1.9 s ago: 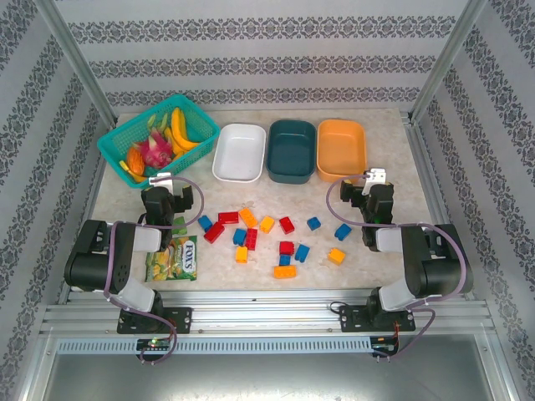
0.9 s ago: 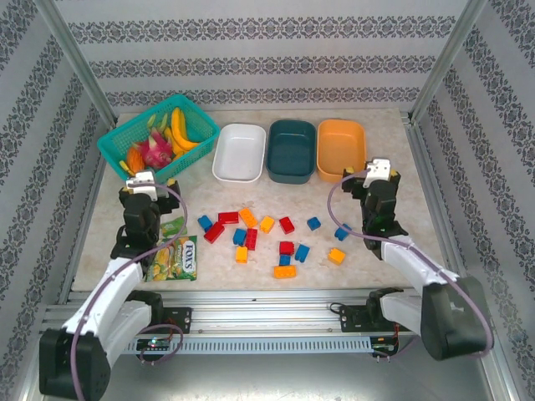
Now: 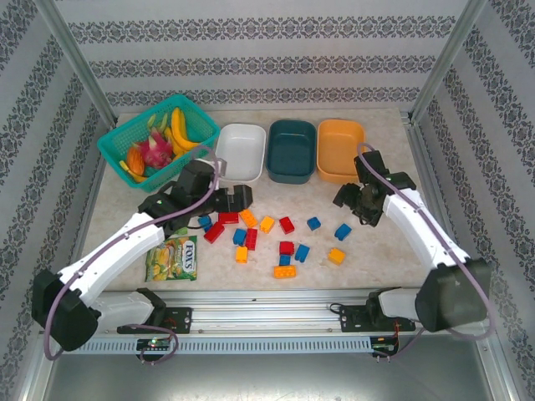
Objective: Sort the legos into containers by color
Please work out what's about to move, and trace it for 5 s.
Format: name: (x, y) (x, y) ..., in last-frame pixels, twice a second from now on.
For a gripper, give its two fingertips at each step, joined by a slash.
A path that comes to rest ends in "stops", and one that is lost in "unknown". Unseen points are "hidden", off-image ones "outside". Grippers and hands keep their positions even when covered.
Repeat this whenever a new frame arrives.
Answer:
blue lego brick: (343, 231) (343, 230) (344, 226) (343, 198) (340, 159) stops
robot's left gripper: (221, 195)/(249, 195) (256, 203)/(282, 209) (261, 202)/(285, 209) (272, 178)/(296, 180) (272, 154)/(295, 149) (271, 153)/(294, 147) (250, 160)/(274, 153) (223, 203)/(247, 196) (207, 228)/(228, 221) (202, 236)/(222, 234) (204, 235)/(225, 237)
robot's right gripper: (342, 203)/(363, 217) (336, 224)/(351, 236) (339, 228)/(348, 235) (342, 184)/(349, 189) (337, 153)/(345, 157) (334, 149)/(346, 158) (337, 113)/(352, 124) (307, 181)/(324, 186) (291, 222)/(307, 222) (283, 220)/(298, 221) (276, 220)/(290, 221)

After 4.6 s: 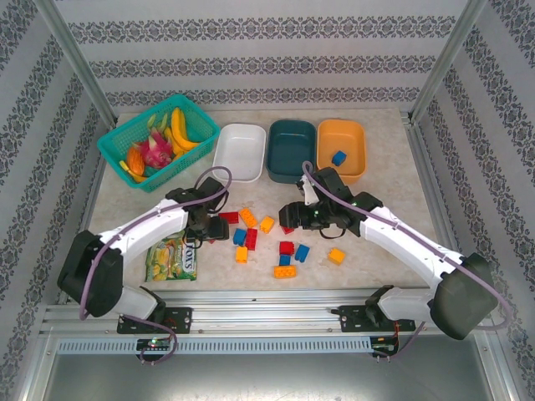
long red lego brick: (214, 232) (214, 232) (214, 232) (214, 232) (216, 233) hidden (236, 155) (234, 166) stops
robot's left gripper: (201, 237)/(222, 236) (204, 234)/(224, 237) (205, 232)/(224, 236) (209, 234)/(225, 237) (214, 235)/(222, 236) (226, 191)/(233, 191) (233, 159)/(240, 158) (230, 170)/(239, 169) (225, 150)/(243, 148) (241, 172)/(265, 173) (252, 229)/(273, 235)
robot's right gripper: (281, 220)/(296, 221) (276, 220)/(290, 222) (276, 220)/(291, 221) (276, 221)/(291, 222) (276, 221)/(290, 222) (270, 186)/(286, 189) (269, 146)/(292, 155) (285, 149)/(306, 161) (303, 166)/(325, 178) (325, 201)/(349, 216) (328, 247)/(348, 262)

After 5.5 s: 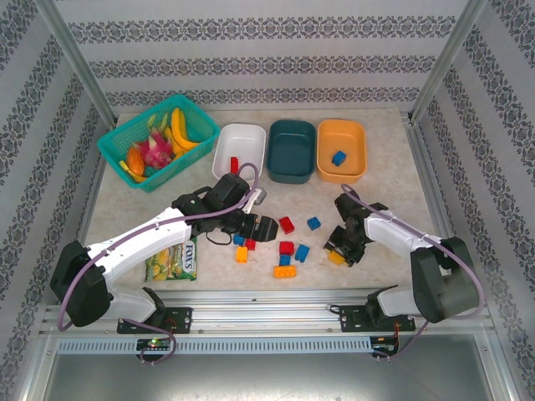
small orange lego brick: (336, 256) (311, 190) (289, 158) (289, 163) (289, 163) (289, 163) (289, 163) (289, 163) hidden (289, 163) (289, 163)
blue lego brick: (313, 223) (313, 223) (313, 223) (313, 223) (313, 223) (313, 223) (315, 223) (323, 190) (332, 164) (325, 168) hidden
robot's left gripper: (254, 227)/(275, 233) (253, 179)/(276, 178) (238, 160)/(258, 151) (240, 162)/(260, 153) (246, 191)/(268, 189) (247, 228)/(268, 229) (246, 223)/(267, 225) (254, 205)/(276, 206) (283, 166)/(304, 163) (292, 156)/(313, 154) (247, 177)/(268, 169)
robot's right gripper: (330, 253)/(341, 261) (306, 187)/(317, 192) (285, 154)/(294, 157) (282, 159)/(298, 165) (302, 159)/(321, 165) (305, 221)/(326, 219) (308, 226)/(321, 223) (317, 192)/(327, 192) (328, 161)/(336, 164) (324, 161)/(338, 167) (318, 138)/(335, 144)

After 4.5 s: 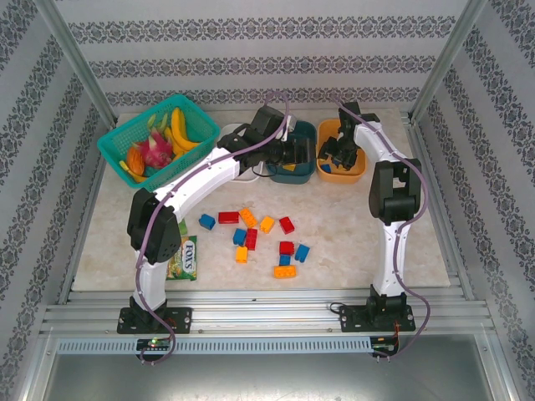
long red lego brick: (228, 217) (228, 217) (228, 217) (228, 217) (228, 217) (227, 196) (242, 147) (243, 162) (244, 171) stops
robot's left gripper: (292, 156)/(313, 154) (245, 178)/(267, 169) (218, 223)/(229, 203) (228, 223)/(231, 204) (227, 224)/(229, 212) (223, 200)/(226, 192) (239, 142)/(248, 139) (238, 165)/(247, 166) (233, 166)/(248, 168) (225, 165)/(253, 165) (214, 214)/(240, 218)
robot's right gripper: (324, 161)/(338, 167) (316, 139)/(334, 144) (260, 212)/(280, 208) (258, 214)/(278, 209) (260, 215)/(280, 210) (264, 212)/(284, 207) (276, 171)/(297, 174) (284, 165)/(304, 171) (287, 178)/(309, 184) (279, 235)/(305, 231) (278, 287)/(299, 270)

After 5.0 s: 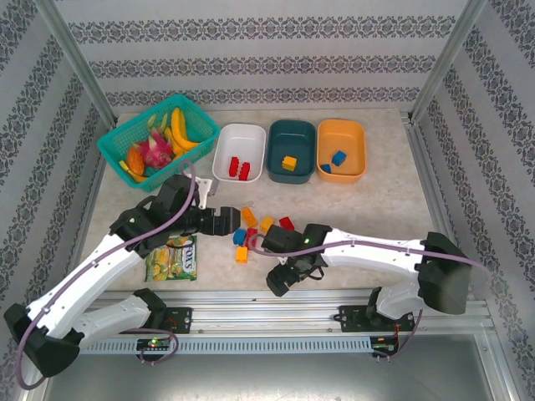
long orange lego brick: hidden hidden (284, 270) (286, 268) (283, 247) (291, 187) (290, 155) (283, 161) (278, 166) stops
robot's left gripper: (214, 214)/(239, 218) (209, 218)/(233, 220) (209, 219)/(233, 220) (211, 219)/(234, 220) (209, 223)/(233, 221) (225, 194)/(249, 185) (230, 163)/(250, 150) (235, 163)/(255, 150) (233, 170)/(254, 157) (225, 172)/(246, 161) (208, 216)/(228, 204)
robot's right gripper: (278, 287)/(299, 270) (282, 289)/(303, 271) (280, 275)/(296, 262) (282, 273)/(292, 265) (276, 254)/(285, 250) (286, 187)/(295, 187) (286, 153)/(294, 154) (277, 165)/(285, 166) (272, 165)/(287, 166) (287, 142)/(303, 144) (277, 203)/(296, 202)

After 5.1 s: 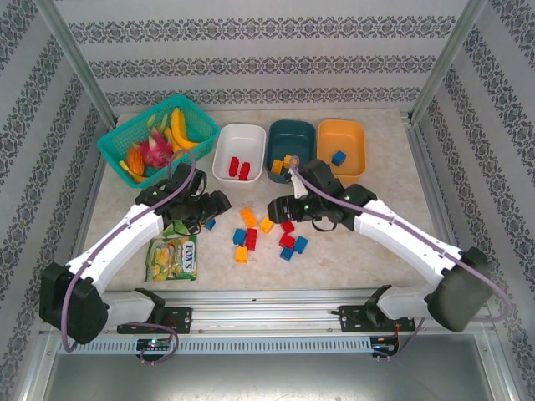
long orange lego brick: (248, 217) (248, 217) (248, 217) (248, 217) (248, 217) (248, 217) (270, 191) (297, 159) (298, 164) stops
robot's left gripper: (207, 222)/(227, 209) (214, 230)/(233, 217) (223, 240)/(244, 232) (239, 217)/(257, 211) (241, 219)/(257, 214) (242, 221)/(252, 218) (259, 184)/(268, 181) (293, 155)/(301, 154) (296, 166)/(308, 166) (293, 155)/(309, 153) (234, 199)/(252, 194)
robot's right gripper: (272, 212)/(291, 209) (278, 223)/(297, 220) (286, 229)/(305, 226) (290, 231)/(310, 228) (291, 227)/(312, 225) (292, 227)/(312, 225) (308, 196)/(329, 200) (320, 161)/(339, 171) (324, 159)/(342, 172) (317, 171)/(337, 181) (296, 205)/(317, 209)

